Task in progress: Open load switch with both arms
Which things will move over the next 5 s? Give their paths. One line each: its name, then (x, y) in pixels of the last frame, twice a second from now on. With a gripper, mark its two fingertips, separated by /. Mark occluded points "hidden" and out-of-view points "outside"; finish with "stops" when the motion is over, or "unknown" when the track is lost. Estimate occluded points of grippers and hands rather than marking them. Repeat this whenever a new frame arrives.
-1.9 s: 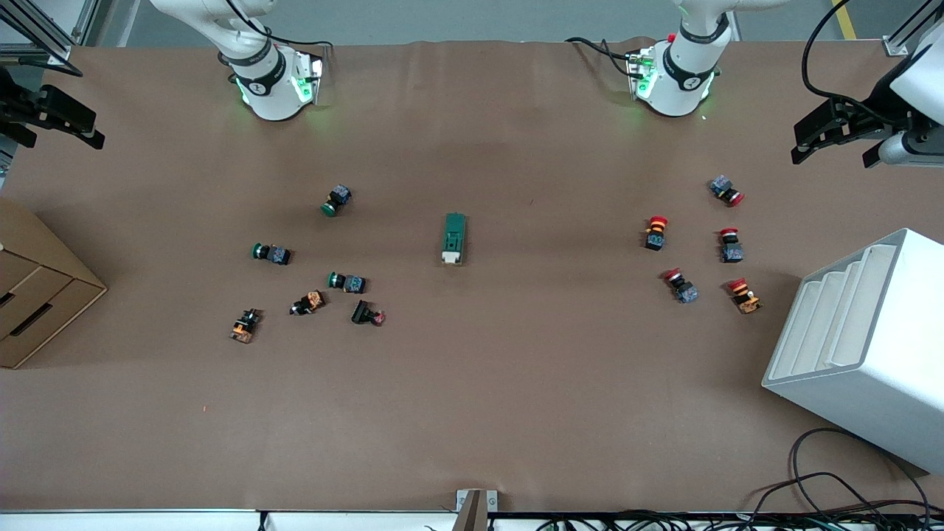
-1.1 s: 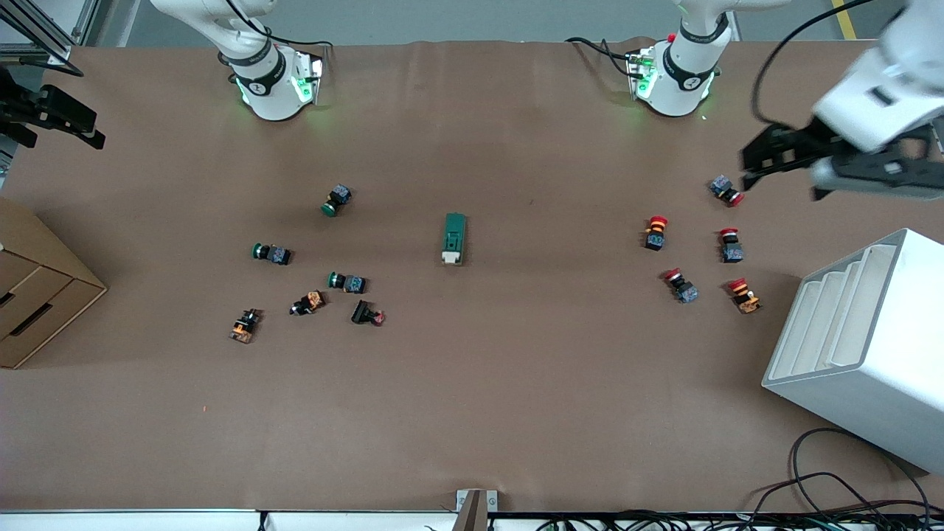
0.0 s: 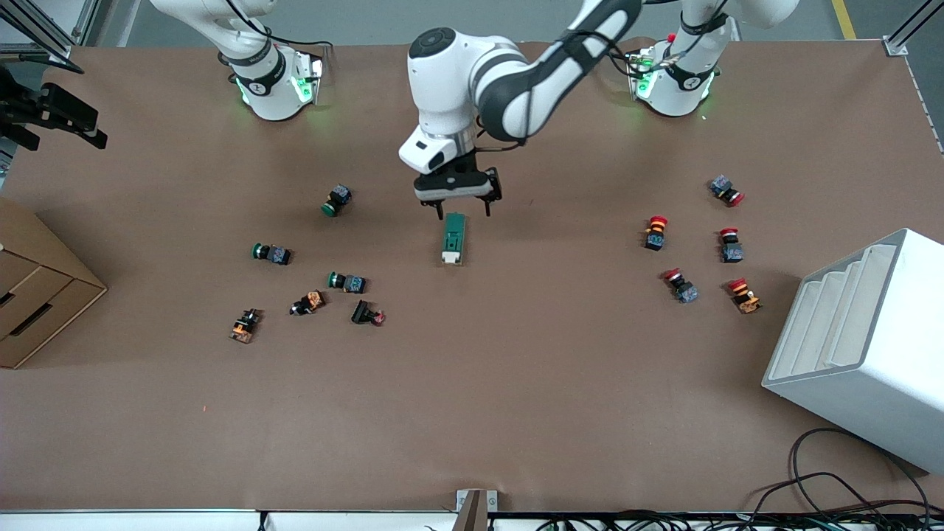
robot's right gripper: (40, 145)/(103, 143) (45, 157)/(107, 155) (77, 211)/(134, 211) (157, 216)/(208, 235) (318, 223)/(349, 259) (406, 231)/(417, 272) (435, 237)/(438, 275) (454, 227)/(456, 264) (450, 212)/(453, 250) (446, 194)/(450, 233) (451, 183)/(457, 221)

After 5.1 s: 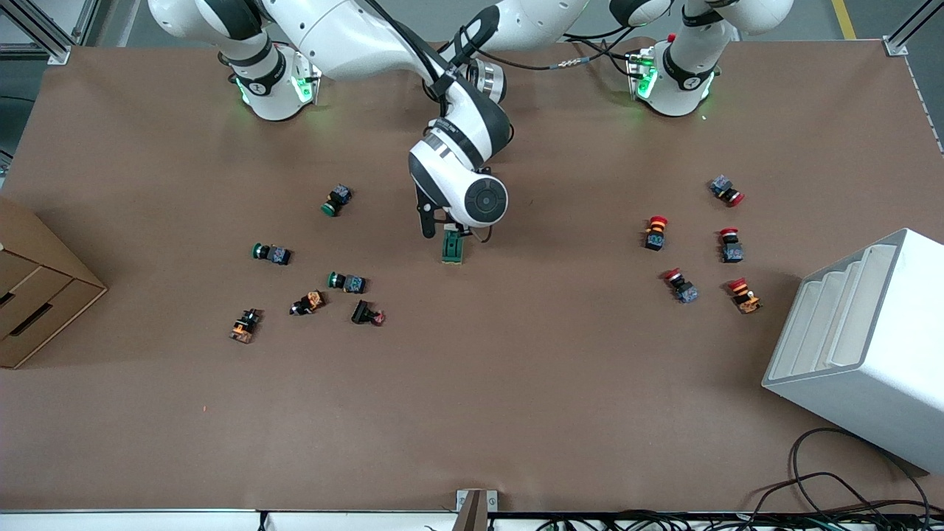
robot's left gripper: (442, 208)/(477, 210) (442, 208)/(477, 210) (442, 208)/(477, 210) (442, 208)/(477, 210) (443, 205)/(478, 200) (429, 201)/(465, 191) (436, 207)/(475, 189) (541, 282)/(584, 255) (638, 294)/(687, 269) (744, 244)/(806, 231) (804, 212)/(870, 211)
robot's right gripper: (452, 181)/(458, 219) (450, 180)/(456, 217) (444, 191)/(454, 228) (354, 249)/(385, 279) (175, 266)/(226, 276) (55, 259)/(110, 261) (34, 241)/(93, 241) (34, 201)/(96, 204) (40, 180)/(103, 182) (36, 158)/(99, 161) (34, 152)/(98, 154)

